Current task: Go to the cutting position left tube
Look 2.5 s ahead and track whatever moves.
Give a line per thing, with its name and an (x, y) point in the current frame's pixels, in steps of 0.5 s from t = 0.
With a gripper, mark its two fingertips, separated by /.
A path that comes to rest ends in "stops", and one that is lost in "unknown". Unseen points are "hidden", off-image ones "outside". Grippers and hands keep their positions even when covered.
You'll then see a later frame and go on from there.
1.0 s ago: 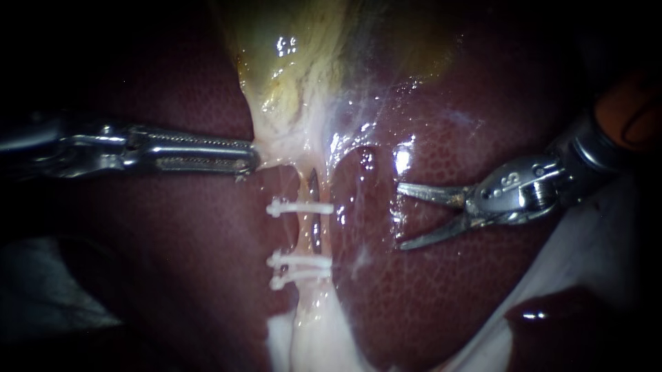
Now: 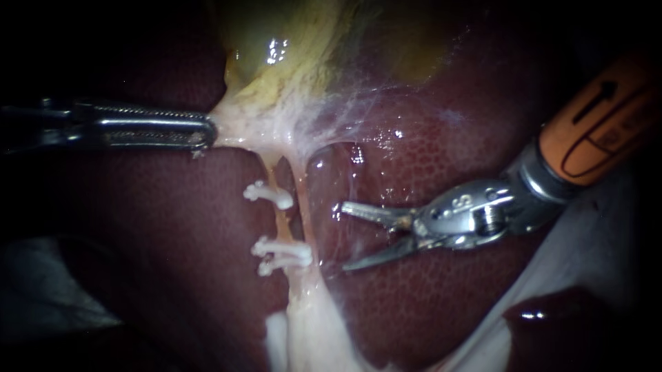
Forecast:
right gripper: (340, 208)/(342, 269) (295, 215)/(291, 271) (300, 202)/(298, 253) (290, 207)/(291, 258) (264, 213)/(267, 262) (234, 218)/(239, 267)

